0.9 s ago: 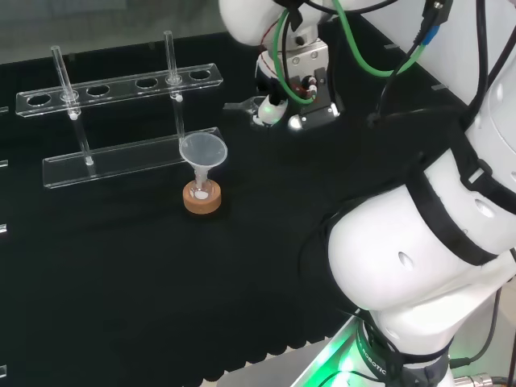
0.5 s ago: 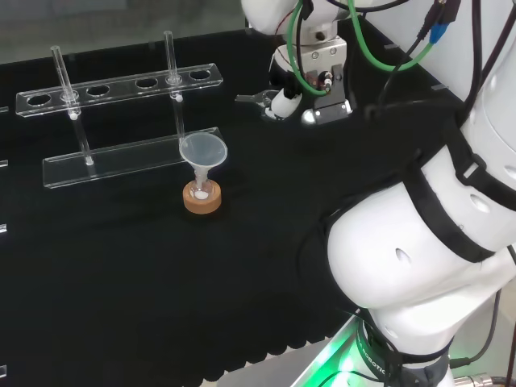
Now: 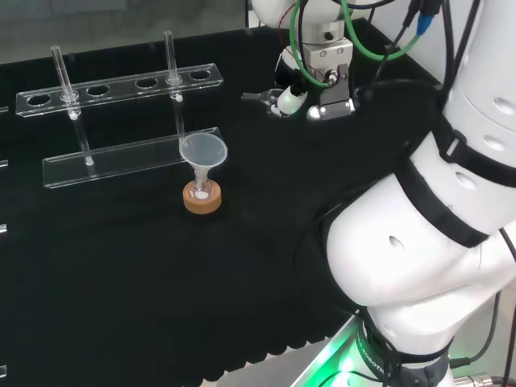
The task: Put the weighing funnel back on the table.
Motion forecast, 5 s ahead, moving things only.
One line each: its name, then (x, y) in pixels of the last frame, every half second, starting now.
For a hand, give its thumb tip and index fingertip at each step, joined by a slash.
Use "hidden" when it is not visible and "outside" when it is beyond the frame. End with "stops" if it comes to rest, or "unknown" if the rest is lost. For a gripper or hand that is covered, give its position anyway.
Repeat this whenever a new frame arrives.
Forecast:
clear glass weighing funnel: (264, 97) (274, 98) (271, 106) (268, 113) (265, 119) (261, 122) (259, 126) (259, 129) (261, 132) (265, 134) (268, 135)
five-fingered robot hand: (273, 113)/(280, 87) (283, 113)/(289, 89) (281, 118)/(285, 96) (278, 123)/(281, 103) (276, 127)/(277, 109) (272, 130)/(273, 112) (270, 132)/(270, 115) (270, 135)/(270, 119) (272, 138)/(271, 121) (274, 137)/(265, 116) (273, 130)/(262, 103)

